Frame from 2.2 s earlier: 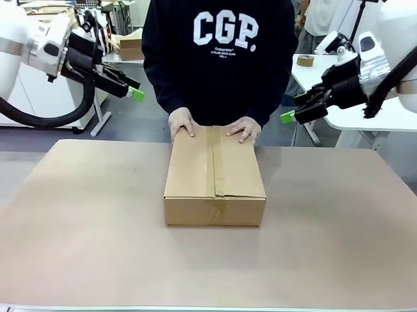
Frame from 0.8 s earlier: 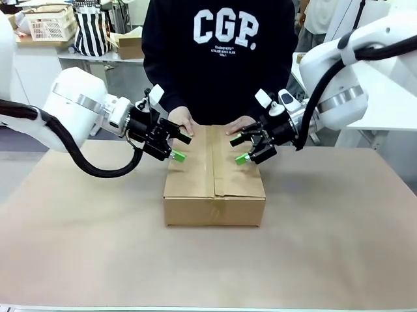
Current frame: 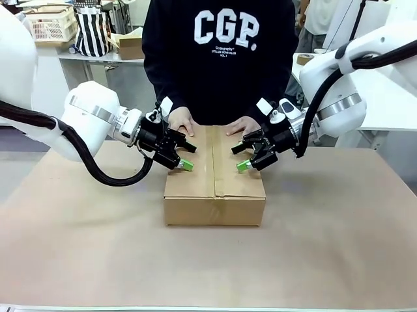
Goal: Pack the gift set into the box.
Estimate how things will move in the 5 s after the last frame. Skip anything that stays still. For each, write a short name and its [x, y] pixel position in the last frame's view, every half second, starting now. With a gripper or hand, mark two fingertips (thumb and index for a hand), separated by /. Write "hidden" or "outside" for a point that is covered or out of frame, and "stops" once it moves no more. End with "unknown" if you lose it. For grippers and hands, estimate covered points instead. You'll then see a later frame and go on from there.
brown packing tape roll: [305, 60] [305, 60] [305, 60] [305, 60] [305, 60] [305, 60] [305, 60] [305, 60] [317, 44] [268, 48] [246, 60]
hand on the left: [197, 125]/[192, 135] [197, 125]/[192, 135] [197, 125]/[192, 135] [197, 125]/[192, 135] [212, 124]/[207, 133] [240, 122]/[236, 127] outside outside [257, 125]/[254, 133] [250, 66]/[254, 76] [243, 57]/[249, 69]
hand on the right: [225, 127]/[227, 135] [226, 127]/[228, 135] [226, 127]/[228, 135] [226, 127]/[227, 135] [231, 125]/[234, 134] [241, 122]/[248, 131] outside [300, 58]/[310, 56] [309, 47]/[318, 43] [260, 46]/[265, 56] [240, 52]/[244, 68]

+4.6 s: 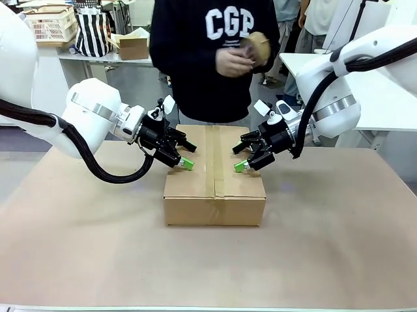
brown packing tape roll: [255, 49] [243, 63] [231, 77] [219, 91] [220, 103] [221, 113] [220, 117] [220, 118] [219, 119] [218, 120] hidden
hand on the left: [248, 51]/[254, 62] [242, 59]/[247, 71] [235, 67]/[241, 79] [228, 75]/[234, 88] [225, 139]/[228, 149] [222, 194]/[224, 200] [221, 209]/[222, 215] [220, 211]/[221, 216] [220, 215]/[218, 218] [221, 217]/[214, 225] [239, 175]/[232, 192]
hand on the right: [247, 47]/[251, 60] [238, 54]/[242, 70] [229, 60]/[233, 80] [220, 67]/[225, 90] [220, 87]/[227, 105] [220, 105]/[229, 119] [220, 112]/[229, 123] [220, 113]/[229, 124] [218, 115]/[228, 125] [218, 116]/[227, 127] [218, 112]/[226, 123]

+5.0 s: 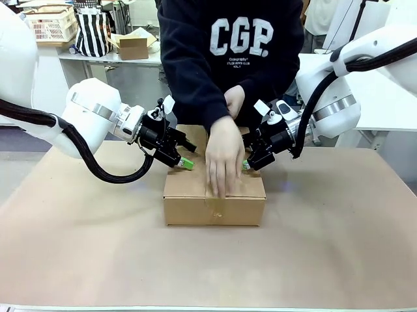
brown packing tape roll: hidden [216, 111] [214, 106] [213, 112] [214, 122] [214, 129] [214, 129] [215, 132] stops
hand on the left: [239, 175]/[232, 192] [224, 121]/[225, 138] [222, 125]/[224, 141] [221, 129]/[223, 144] [221, 134]/[223, 148] [214, 125]/[220, 134] [214, 125]/[220, 135] [214, 126]/[220, 135] [214, 125]/[220, 132] [212, 123]/[218, 129] [211, 123]/[216, 130]
hand on the right: [218, 112]/[226, 123] [212, 102]/[223, 117] [208, 94]/[222, 109] [207, 100]/[220, 114] [208, 114]/[222, 125] [209, 122]/[221, 131] [208, 122]/[220, 132] [210, 122]/[222, 133] [211, 122]/[224, 134] stops

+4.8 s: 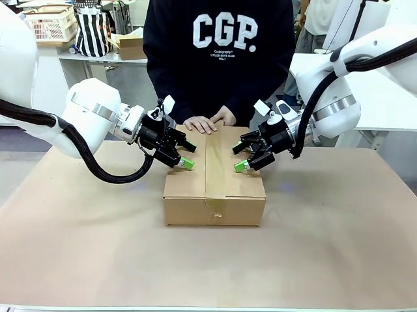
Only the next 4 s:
hand on the left: [211, 123]/[216, 130] outside outside outside outside outside outside outside [168, 144]/[164, 151]
hand on the right: [210, 122]/[224, 133] [217, 123]/[231, 132] [223, 125]/[237, 131] outside outside outside outside outside [259, 144]/[263, 152]
robot's left gripper: [193, 167]/[198, 150] [193, 167]/[198, 150] [193, 167]/[198, 150] [193, 167]/[198, 150] [193, 167]/[198, 150] [183, 133]/[192, 131] [140, 100]/[159, 123] [95, 99]/[117, 129] [107, 101]/[127, 131]
robot's right gripper: [230, 154]/[235, 168] [230, 154]/[235, 168] [230, 154]/[235, 168] [230, 154]/[235, 168] [230, 154]/[235, 168] [246, 142]/[255, 144] [305, 126]/[325, 111] [359, 126]/[382, 105] [348, 123]/[372, 103]

